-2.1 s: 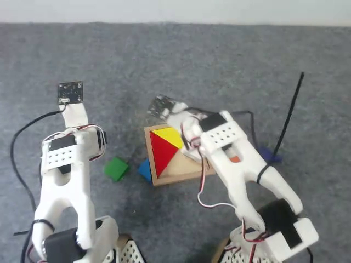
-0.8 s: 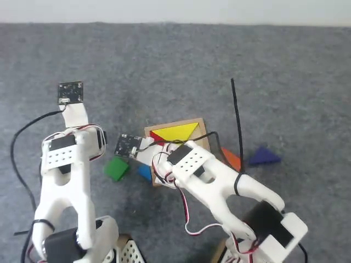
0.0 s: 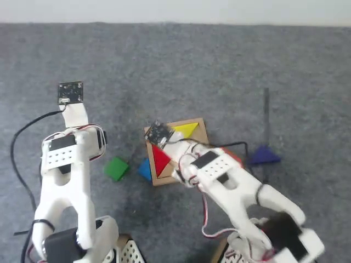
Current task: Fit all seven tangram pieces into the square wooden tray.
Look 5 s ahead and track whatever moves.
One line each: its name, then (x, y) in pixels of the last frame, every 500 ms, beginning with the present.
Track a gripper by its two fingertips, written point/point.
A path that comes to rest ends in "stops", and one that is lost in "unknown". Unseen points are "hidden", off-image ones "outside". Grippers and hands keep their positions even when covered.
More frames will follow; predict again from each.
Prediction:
purple triangle: (264, 157) hidden hidden (263, 159) hidden hidden hidden (283, 169) hidden (283, 169) (283, 169)
right gripper: (190, 167)/(183, 178) (223, 155)/(213, 165) (263, 161)/(259, 173) (267, 155)/(263, 169) (268, 153)/(264, 167) (272, 154)/(267, 166) (277, 155)/(270, 166) (288, 156)/(278, 165) (289, 167)/(278, 175) (288, 165)/(275, 172) (286, 162)/(273, 168)

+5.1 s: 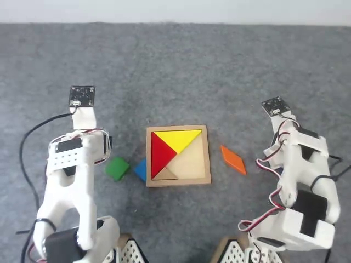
purple triangle: (283, 169) (283, 169) (284, 169) (285, 169) (285, 169) (285, 169) hidden hidden hidden (283, 164) (260, 163)
right gripper: (286, 162)/(273, 167) (287, 161)/(274, 166) (291, 162)/(277, 164) (294, 163)/(279, 163) (295, 163)/(280, 163) (295, 162)/(281, 164) (292, 161)/(279, 166) (290, 161)/(277, 166) (289, 161)/(277, 166) (284, 160)/(272, 165) (260, 158)/(248, 162)

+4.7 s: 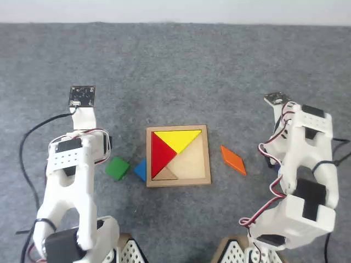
small tan triangle: (165, 176) (165, 176) (165, 176) (165, 176) (165, 176) (165, 176) (165, 176) (167, 173) (169, 170) stops
purple triangle: (283, 164) (245, 162) (205, 166) (200, 170) (195, 170) (194, 168) (194, 168) (194, 163) (196, 158) (196, 158) (196, 161)
left gripper: (88, 163)/(95, 163) (88, 163)/(95, 163) (87, 163)/(95, 163) (87, 163)/(95, 163) (94, 155)/(101, 155) (95, 147)/(102, 147) stops
right gripper: (282, 160)/(270, 165) (245, 157)/(233, 160) (206, 160)/(194, 163) (201, 164)/(189, 167) (195, 165)/(182, 168) (194, 157)/(181, 160) (186, 157)/(174, 162) (184, 156)/(174, 161) (196, 143)/(186, 146) (203, 142)/(193, 145) (198, 148)/(188, 152)

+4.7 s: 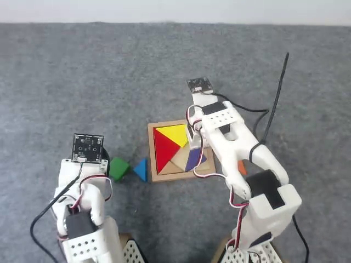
purple triangle: (196, 159) (196, 163) (196, 166) stops
left gripper: (95, 146)/(101, 146) (95, 146)/(101, 146) (95, 146)/(102, 147) (95, 147)/(106, 148) (96, 148)/(111, 149) (103, 154)/(121, 156) (108, 162)/(130, 165) (109, 163)/(133, 167) (109, 162)/(134, 167) (110, 162)/(135, 167) (110, 163)/(133, 172)
right gripper: (204, 146)/(194, 148) (194, 150)/(185, 154) (190, 154)/(180, 159) (205, 157)/(196, 160) (221, 159)/(211, 161) (225, 159)/(215, 161) (225, 158)/(216, 161) (225, 154)/(215, 156) (224, 148)/(214, 150) (223, 142)/(213, 144) (224, 149)/(214, 151)

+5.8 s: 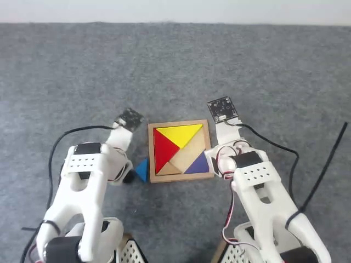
left gripper: (110, 165)/(131, 180) (112, 164)/(128, 183) (111, 162)/(125, 180) (110, 160)/(123, 176) (109, 159)/(120, 172) (107, 158)/(116, 170) (102, 162)/(112, 175) (106, 163)/(116, 180) (108, 162)/(118, 178) (109, 160)/(120, 177) (111, 159)/(122, 174)

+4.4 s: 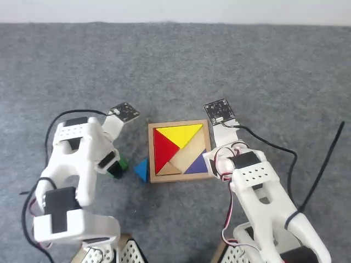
green square: (116, 167) (117, 166) (119, 166) (122, 169) (121, 168) (120, 167) (117, 165) (114, 158) (113, 156) stops
left gripper: (109, 161)/(120, 177) (111, 159)/(121, 175) (113, 160)/(122, 174) (115, 164)/(123, 177) (115, 163)/(124, 176) (115, 161)/(125, 175) (113, 161)/(123, 174) (109, 162)/(120, 174) (105, 158)/(117, 174) (107, 156)/(119, 172) (103, 150)/(112, 163)

